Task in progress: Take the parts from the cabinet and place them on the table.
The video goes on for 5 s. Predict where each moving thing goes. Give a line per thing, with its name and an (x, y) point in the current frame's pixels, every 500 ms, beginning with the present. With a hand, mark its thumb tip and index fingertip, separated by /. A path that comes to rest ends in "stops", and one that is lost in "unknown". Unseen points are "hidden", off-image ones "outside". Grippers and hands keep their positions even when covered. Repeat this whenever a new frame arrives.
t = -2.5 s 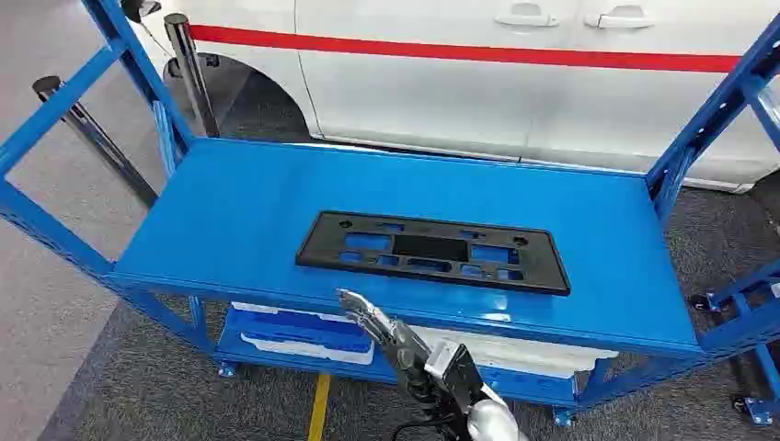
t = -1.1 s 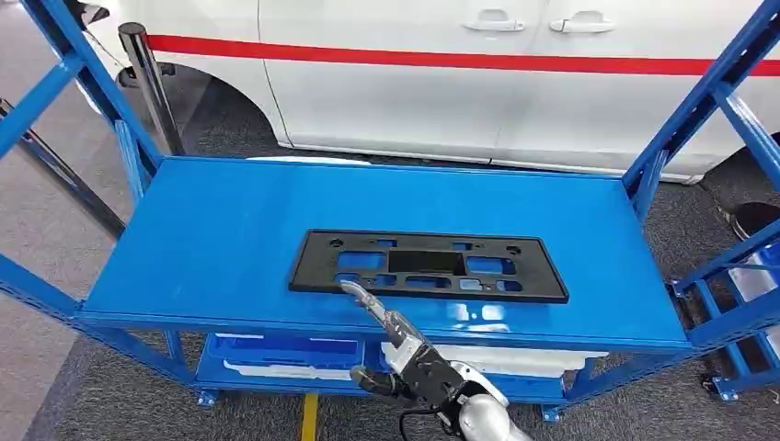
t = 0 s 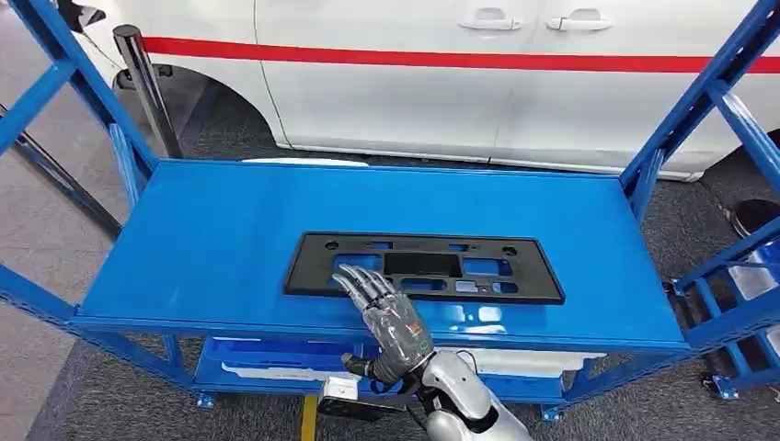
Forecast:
black license plate holder: (423, 267) (400, 267) (406, 267) (389, 266) (393, 265) (384, 263) (383, 263) (387, 271) (396, 265) (405, 259) (410, 254)
five-fingered robot hand: (342, 359)/(333, 275) (354, 343)/(337, 269) (373, 329)/(350, 262) (389, 315)/(363, 252) (393, 309)/(369, 246) (394, 303)/(372, 248) (396, 290)/(380, 268) (395, 289)/(384, 269) (404, 289)/(394, 268) (413, 289)/(405, 266) (420, 287)/(414, 263)

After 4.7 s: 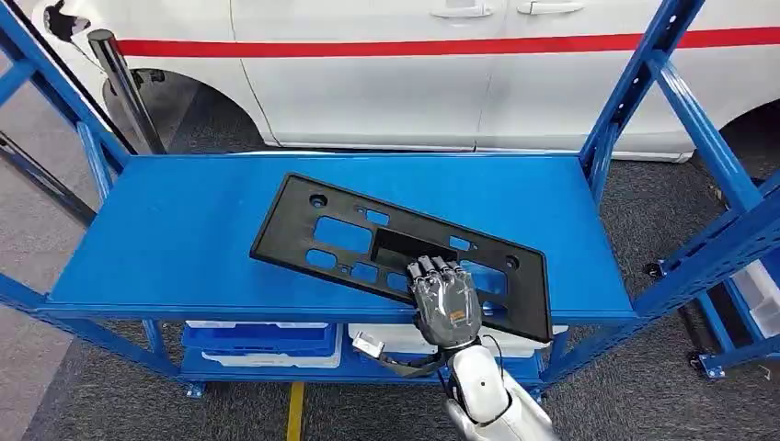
black license plate holder: (408, 257) (412, 256) (398, 260) (368, 279) (347, 300) (338, 314) (333, 325) stops
five-fingered robot hand: (417, 289)/(409, 266) (421, 288)/(417, 264) (416, 294)/(411, 269) (387, 311)/(393, 287) (366, 332)/(379, 307) (359, 350)/(370, 322) (356, 358)/(365, 328) (356, 360)/(364, 330) (358, 362)/(365, 332) stops

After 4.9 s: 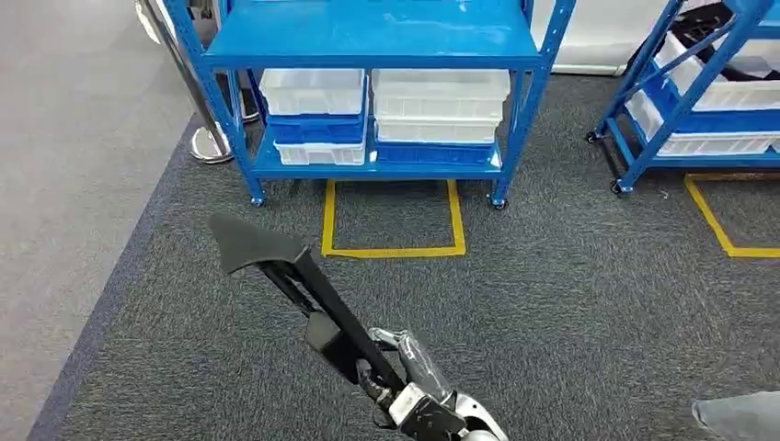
black license plate holder: (334, 329) (334, 330) (339, 331) (338, 331) (341, 336) (340, 339) (349, 347) (349, 346) (350, 345) (342, 339) (325, 330)
five-fingered robot hand: (362, 363)/(369, 334) (362, 362)/(369, 333) (367, 364)/(374, 336) (365, 363)/(372, 335) (367, 368)/(372, 341) (367, 370)/(372, 344) (375, 380)/(379, 351) (376, 381)/(380, 352) (377, 379)/(380, 350) (370, 370)/(372, 340) (352, 360)/(356, 329)

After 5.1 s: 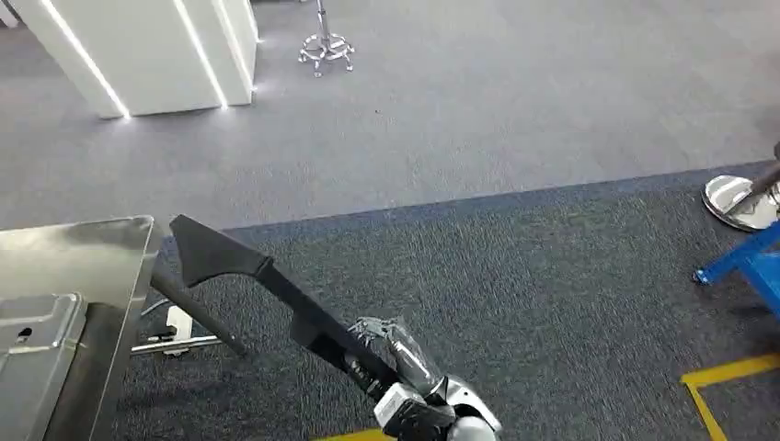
black license plate holder: (322, 328) (316, 324) (314, 330) (312, 339) (312, 340) (312, 341) (312, 342) (310, 342) (305, 326) (296, 271) (322, 156)
five-fingered robot hand: (349, 358)/(352, 326) (341, 358)/(345, 328) (341, 363)/(345, 333) (340, 373)/(344, 342) (341, 375)/(345, 344) (342, 376)/(345, 345) (342, 378)/(346, 346) (340, 378)/(344, 346) (338, 364)/(342, 332) (336, 318)/(351, 290) (346, 210)/(370, 186)

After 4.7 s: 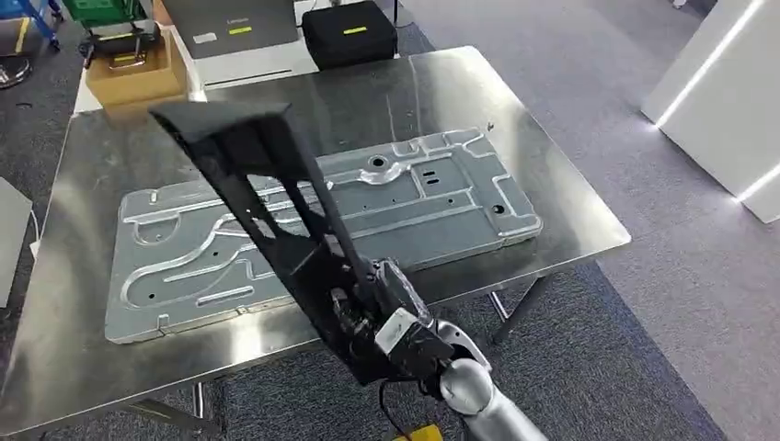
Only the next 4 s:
black license plate holder: (292, 241) (331, 125) (324, 124) (313, 185) (338, 218) (351, 236) (354, 240) (359, 239) (363, 238)
five-fingered robot hand: (336, 294)/(358, 267) (349, 177)/(373, 154) (342, 165)/(361, 140) (329, 214)/(319, 191) (340, 244)/(325, 223) (348, 260)/(331, 232) (346, 268)/(332, 224) (340, 274)/(336, 215) (336, 279)/(339, 207)

